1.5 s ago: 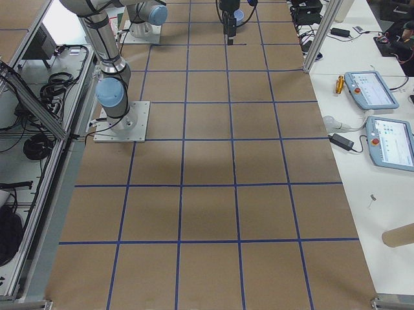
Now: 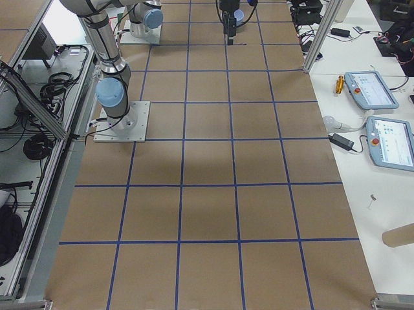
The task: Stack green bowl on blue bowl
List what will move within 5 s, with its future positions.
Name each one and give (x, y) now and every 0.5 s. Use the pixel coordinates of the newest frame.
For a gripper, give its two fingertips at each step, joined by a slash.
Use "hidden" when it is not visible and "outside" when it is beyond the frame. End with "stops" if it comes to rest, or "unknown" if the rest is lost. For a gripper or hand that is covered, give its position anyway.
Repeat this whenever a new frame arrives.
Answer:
robot's left gripper: outside outside (232, 0)/(231, 1) (226, 6)/(225, 7) (223, 12)/(222, 13) (224, 13)/(221, 15) (228, 5)/(220, 12) outside/(222, 6) outside/(219, 1) outside outside

